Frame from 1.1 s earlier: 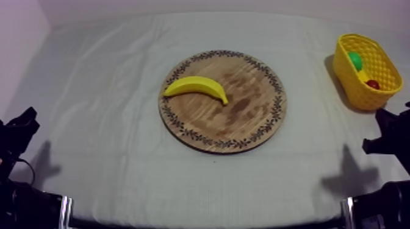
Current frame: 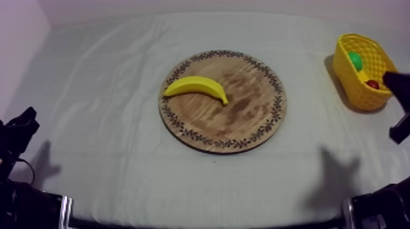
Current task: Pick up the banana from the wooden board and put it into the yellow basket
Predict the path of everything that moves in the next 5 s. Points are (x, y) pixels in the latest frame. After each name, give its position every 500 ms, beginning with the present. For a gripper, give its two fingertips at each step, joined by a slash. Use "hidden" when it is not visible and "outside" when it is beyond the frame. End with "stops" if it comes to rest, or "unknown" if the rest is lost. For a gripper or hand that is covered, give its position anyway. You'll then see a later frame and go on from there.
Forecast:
yellow banana: (195, 86) (195, 86) (195, 86) (195, 86) (195, 86) (195, 86) (195, 86) (195, 87) (215, 80) (265, 59) (314, 39)
robot's right gripper: (392, 85)/(393, 85) outside outside (232, 49)/(233, 47) (222, 80)/(236, 41) (217, 85)/(231, 43) (209, 93)/(223, 58) (205, 97)/(219, 66) (206, 95)/(213, 78) (222, 79)/(228, 64) (312, 49)/(318, 34)

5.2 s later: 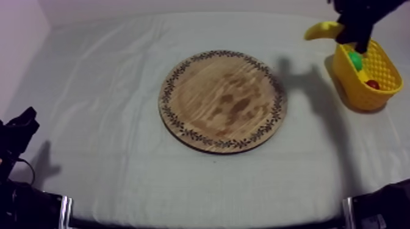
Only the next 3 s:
yellow banana: (334, 31) (355, 50) (371, 65) (366, 70) stops
robot's right gripper: (346, 45)/(352, 32) (390, 56)/(398, 46) (385, 58)/(393, 50) (391, 42)/(392, 41) outside (395, 95)/(396, 95) (376, 121)/(377, 121)

